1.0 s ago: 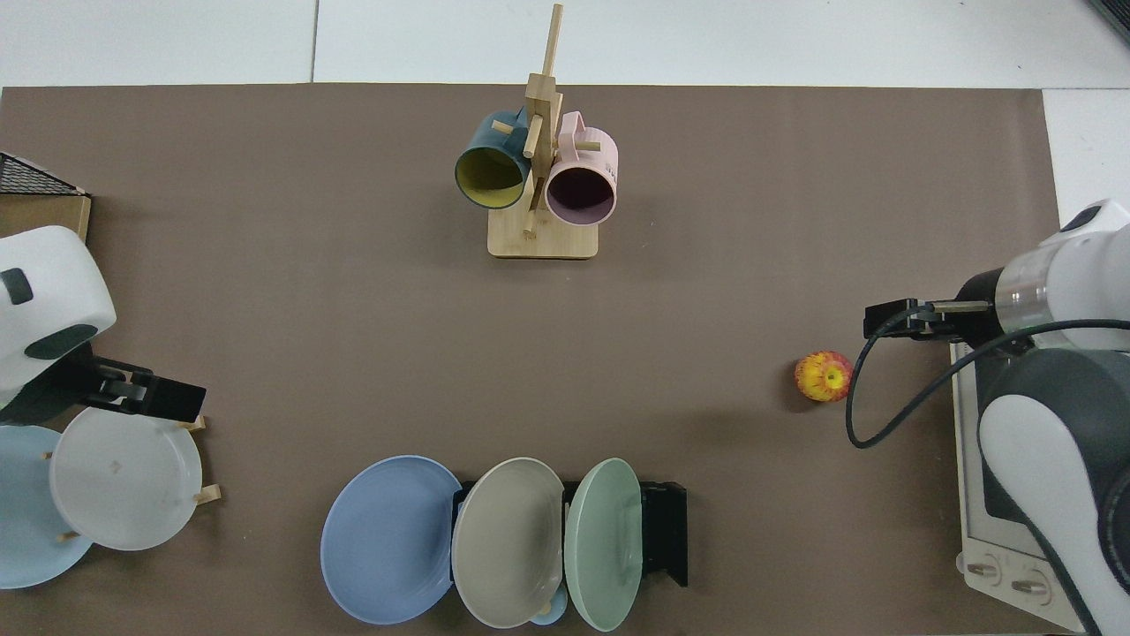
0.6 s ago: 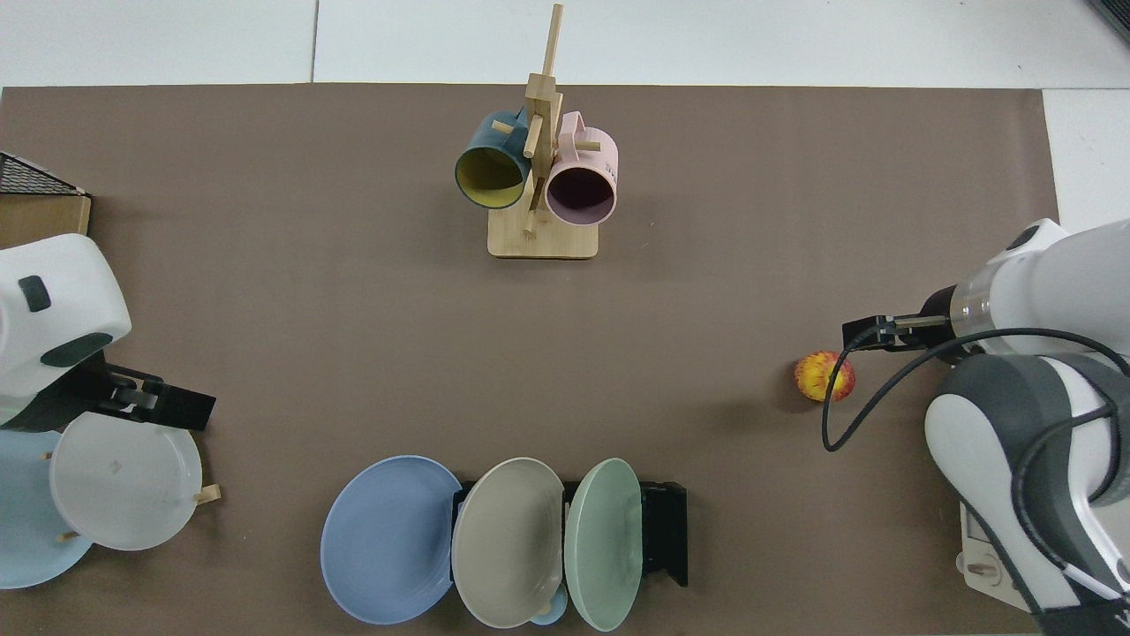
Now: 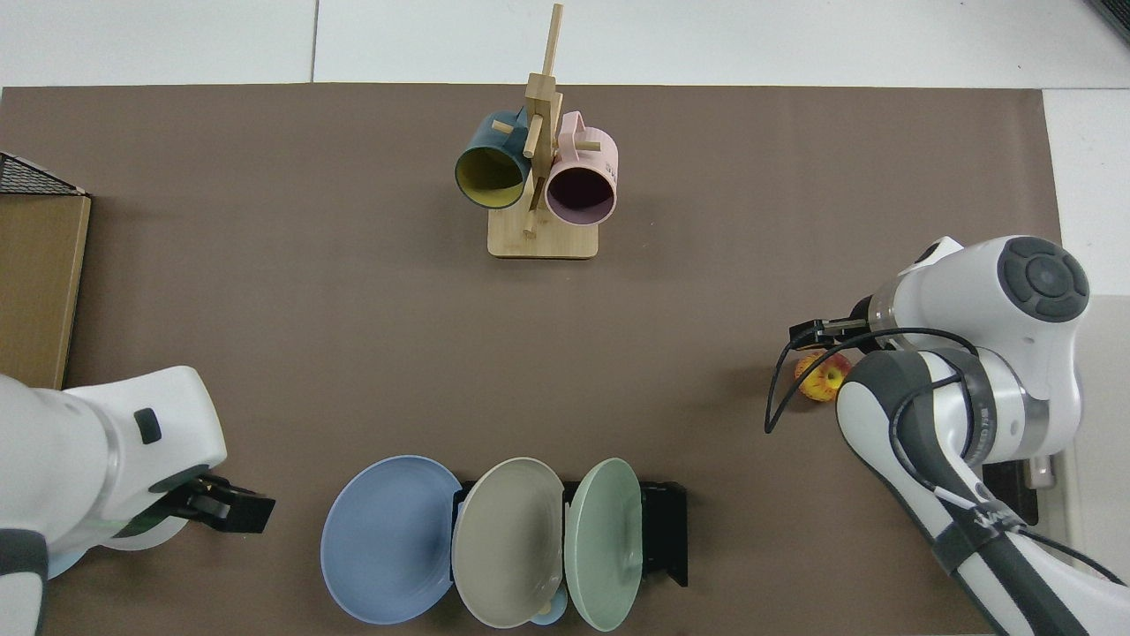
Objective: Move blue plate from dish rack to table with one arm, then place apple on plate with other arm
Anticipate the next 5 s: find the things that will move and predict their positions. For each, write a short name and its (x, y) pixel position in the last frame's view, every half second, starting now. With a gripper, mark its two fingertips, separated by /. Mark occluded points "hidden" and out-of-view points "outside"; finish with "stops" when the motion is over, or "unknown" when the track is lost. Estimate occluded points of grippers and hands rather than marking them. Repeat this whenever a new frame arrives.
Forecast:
blue plate: (390, 539) (390, 539) (390, 539) (390, 539) (390, 539) (389, 542) (351, 531) (350, 492) (367, 414) (433, 376) (500, 366)
red-yellow apple: (823, 376) (823, 376) (823, 376) (824, 376) (829, 373) (834, 369) (841, 363) (837, 347) (825, 315) (770, 310) (684, 320)
robot's left gripper: (250, 501)/(158, 471) (300, 539)/(212, 512) (336, 540)/(254, 514) (354, 519)/(279, 495) (364, 532)/(313, 516) (323, 518)/(319, 517) (264, 509)/(260, 508) (222, 460)/(217, 460) (273, 390)/(269, 390) (376, 368)/(372, 367) (430, 362)/(427, 362)
robot's right gripper: (867, 340)/(802, 343) (859, 356)/(797, 362) (857, 365)/(803, 371) (853, 366)/(805, 370) (853, 362)/(805, 366) (858, 353)/(809, 357) (861, 349)/(812, 354) (856, 342)/(806, 346) (834, 300)/(781, 305) (799, 292)/(742, 290) (717, 311)/(658, 299)

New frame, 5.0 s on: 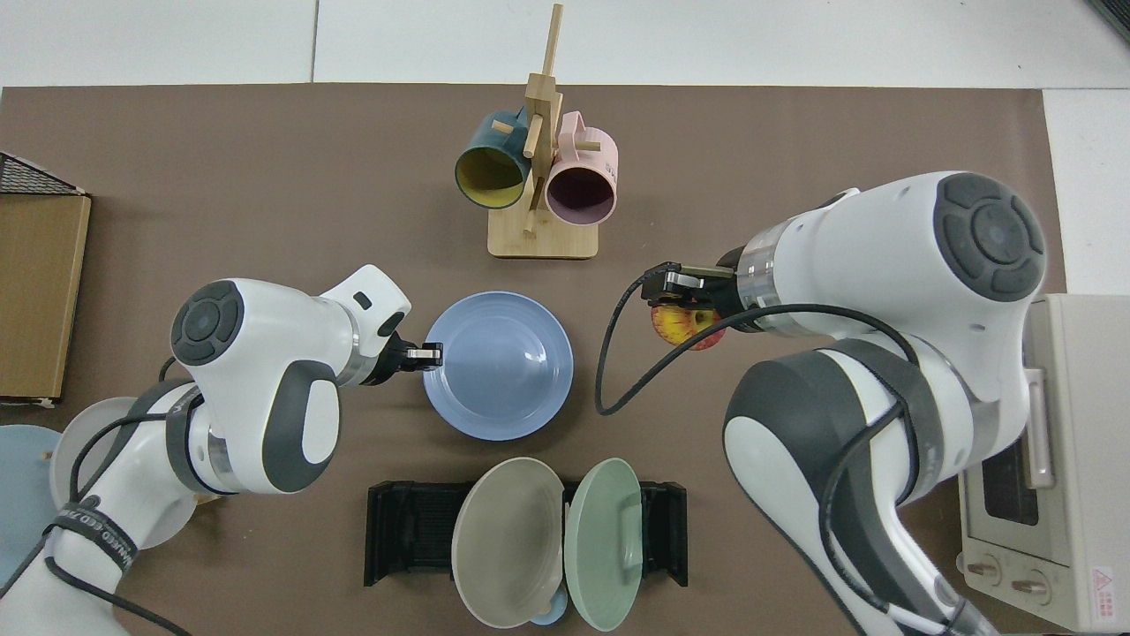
blue plate: (498, 366) (540, 371) stops
red-yellow apple: (687, 320) (627, 333) (597, 344) (568, 375) (556, 393) stops
robot's left gripper: (427, 362)/(424, 362) (485, 371)/(475, 371) (483, 368)/(426, 365) (397, 352)/(333, 348) (224, 323)/(144, 323) (170, 325)/(87, 320) (145, 315)/(59, 313) (147, 316)/(61, 313) (147, 316)/(61, 313) (146, 312)/(59, 311) (134, 305)/(41, 303)
robot's right gripper: (720, 312)/(661, 300) (657, 323)/(601, 309) (607, 357)/(554, 348) (585, 377)/(536, 370) (582, 387)/(533, 381) (588, 379)/(525, 373) (656, 321)/(586, 324) (851, 295)/(770, 311) (1022, 285)/(930, 295) (1115, 283)/(1010, 291) (1109, 285)/(1005, 292)

